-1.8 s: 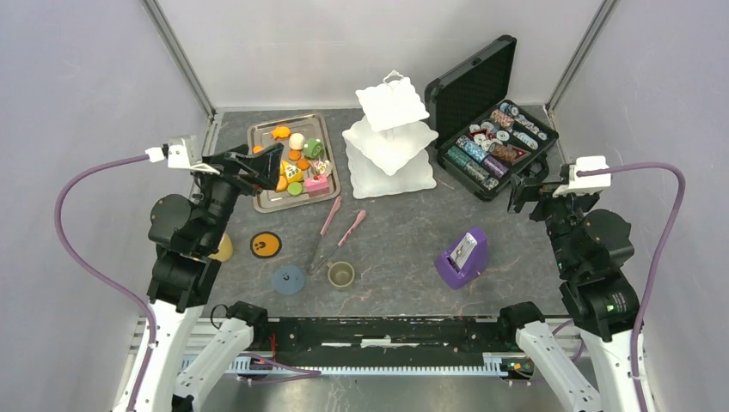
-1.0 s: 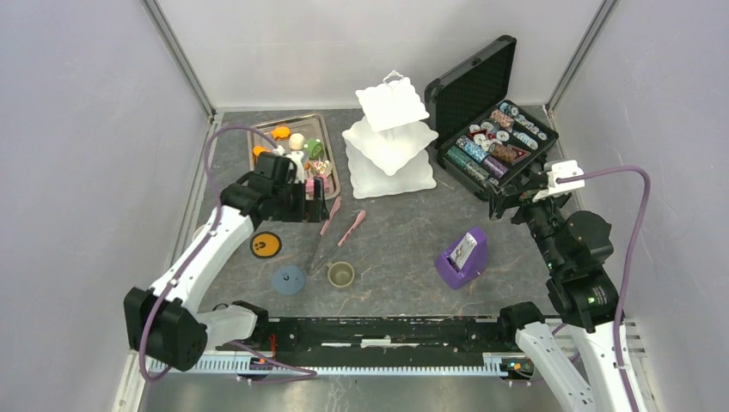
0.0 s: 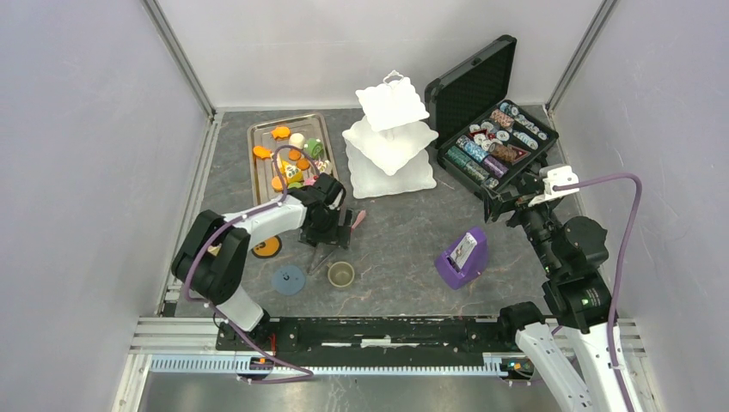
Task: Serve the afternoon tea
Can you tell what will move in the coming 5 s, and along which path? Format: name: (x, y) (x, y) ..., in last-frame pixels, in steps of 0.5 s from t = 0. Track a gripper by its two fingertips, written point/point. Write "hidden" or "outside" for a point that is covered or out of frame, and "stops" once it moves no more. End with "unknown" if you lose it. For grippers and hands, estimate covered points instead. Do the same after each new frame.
pink-tipped tongs: (335, 233) (337, 234) (338, 234) (331, 233) (330, 232) (330, 233) (329, 233) (321, 222) (309, 199) (332, 206) (364, 223)
robot's left gripper: (319, 245)/(347, 248) (326, 245)/(352, 246) (324, 245)/(348, 245) (316, 244)/(335, 245) (310, 234)/(340, 237) (311, 241)/(338, 243) (317, 241)/(338, 241) (313, 230)/(331, 230) (297, 204)/(316, 202) (323, 214)/(339, 212) (361, 230)/(376, 229)
robot's right gripper: (481, 184)/(521, 173) (480, 185)/(519, 174) (476, 186)/(513, 175) (475, 186)/(513, 176) (475, 186)/(512, 176) (473, 187)/(510, 177) (471, 188)/(507, 177) (470, 188)/(506, 177) (468, 189)/(503, 178) stops

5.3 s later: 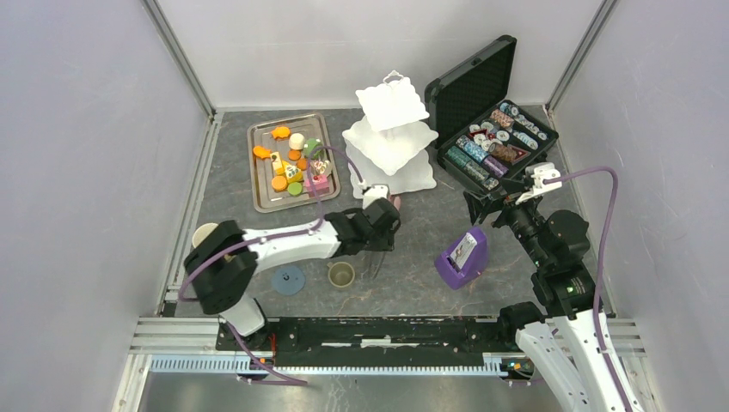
pink-tipped tongs: (384, 233) (387, 235) (391, 236) (394, 238) (382, 225) (369, 212) (300, 191) (286, 172) (285, 166) (285, 167) (286, 172)
robot's left gripper: (377, 240)/(392, 241) (379, 244)/(405, 250) (380, 241)/(406, 251) (384, 239)/(403, 246) (385, 243)/(399, 250) (366, 217)/(381, 222) (295, 206)/(311, 204) (282, 185)/(299, 180) stops

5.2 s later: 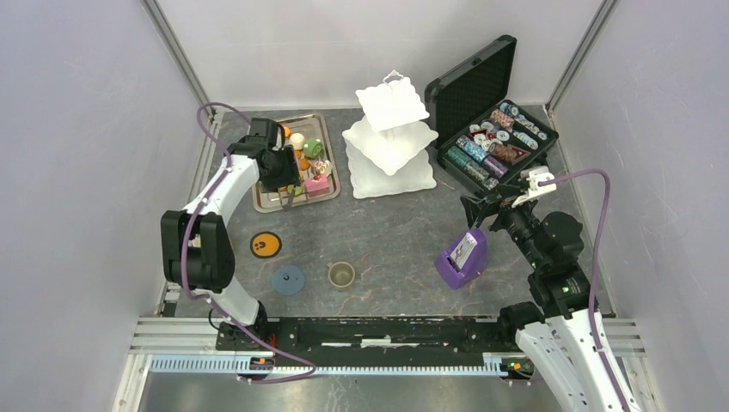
pink-tipped tongs: (287, 174) (290, 180) (290, 180) (289, 177) (292, 173) (317, 182) (344, 190) (354, 192) (356, 189) (361, 176) (362, 173)
yellow triangular cake slice: hidden hidden hidden (300, 171) (304, 164) (329, 161) (355, 162) (362, 162) (363, 164) hidden hidden
robot's left gripper: (279, 189)/(298, 184) (282, 193)/(301, 188) (284, 193)/(300, 189) (283, 189)/(297, 185) (284, 181)/(298, 177) (313, 187)/(327, 186) (341, 199)/(355, 201) (346, 196)/(360, 197) (350, 192)/(364, 192) (358, 176)/(372, 176) (360, 174)/(373, 173)

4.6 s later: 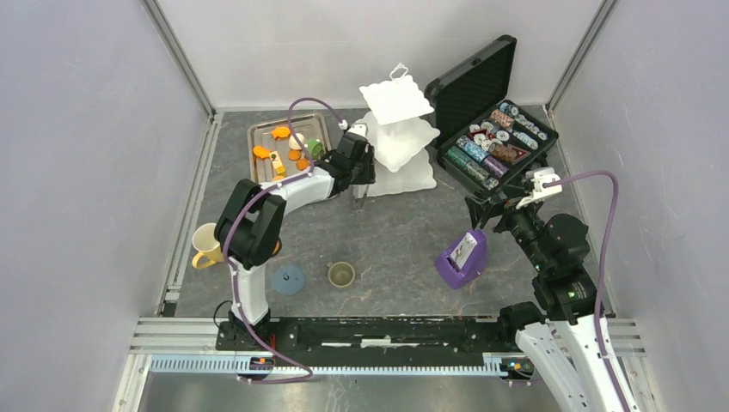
pink-tipped tongs: (362, 173) (362, 173) (363, 170) (363, 168) (346, 177) (317, 184) (313, 189) (312, 191) (309, 187) (300, 183) (305, 182)
white tiered cake stand: (394, 137) (396, 135) (396, 135) (395, 135) (395, 135) (395, 135) (395, 135) (394, 135) (378, 135) stops
yellow triangular cake slice: hidden hidden hidden hidden (370, 158) (370, 158) (370, 158) (369, 157) (353, 158) stops
robot's left gripper: (361, 174)/(374, 174) (360, 174)/(373, 174) (357, 174)/(374, 174) (357, 171)/(375, 171) (335, 181)/(354, 181) (304, 186)/(326, 186) (301, 193)/(322, 196) (302, 194)/(323, 197) (296, 190)/(318, 193) (289, 186)/(309, 184) (300, 196)/(318, 192)
robot's right gripper: (466, 195)/(500, 186) (466, 195)/(501, 186) (467, 195)/(501, 186) (466, 195)/(500, 185) (446, 188)/(476, 183) (434, 170)/(455, 174) (431, 177)/(442, 181) (430, 179)/(434, 180) (413, 180)/(416, 181) (404, 166)/(422, 163) (412, 188)/(434, 183)

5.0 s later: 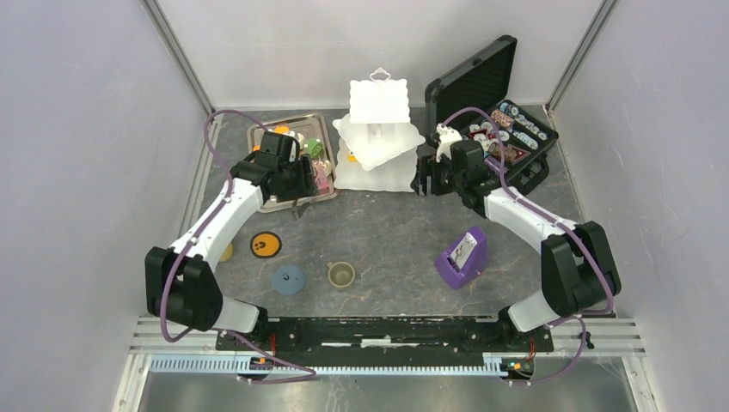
pink-tipped tongs: (305, 182) (306, 185) (306, 188) (306, 191) (299, 209) (298, 209) (296, 217) (295, 216) (294, 214) (287, 187) (275, 166)
robot's left gripper: (300, 196)/(318, 192) (297, 195)/(317, 191) (297, 192)/(316, 188) (294, 193)/(312, 188) (286, 217)/(306, 212) (279, 220)/(307, 212) (283, 232)/(309, 224) (286, 224)/(307, 214) (286, 224)/(301, 218) (276, 197)/(292, 192) (268, 179)/(284, 172)
robot's right gripper: (412, 185)/(433, 180) (412, 191)/(436, 184) (411, 189)/(435, 182) (410, 191)/(434, 184) (409, 194)/(432, 187) (403, 199)/(425, 192) (398, 205)/(420, 195) stops

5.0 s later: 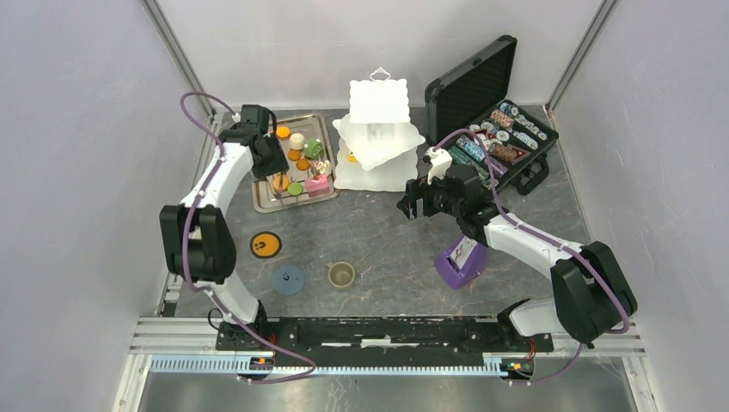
pink-tipped tongs: (275, 166) (276, 167) (275, 170) (275, 170) (275, 170) (320, 198) (353, 192) (385, 185) (398, 183) (396, 185) (391, 189)
robot's left gripper: (268, 178)/(284, 172) (276, 182)/(289, 176) (273, 187)/(289, 180) (277, 184)/(285, 181) (276, 178)/(284, 174) (326, 219)/(335, 218) (375, 212)/(384, 214) (394, 194)/(403, 196) (393, 192)/(404, 195) (389, 193)/(405, 196) (380, 201)/(396, 204)
robot's right gripper: (398, 204)/(421, 194) (399, 203)/(422, 193) (399, 204)/(422, 194) (399, 204)/(422, 194) (400, 204)/(424, 194) (413, 192)/(442, 180) (431, 180)/(464, 173) (449, 179)/(484, 178) (448, 180)/(483, 177) (445, 178)/(480, 176) (442, 180)/(476, 177)

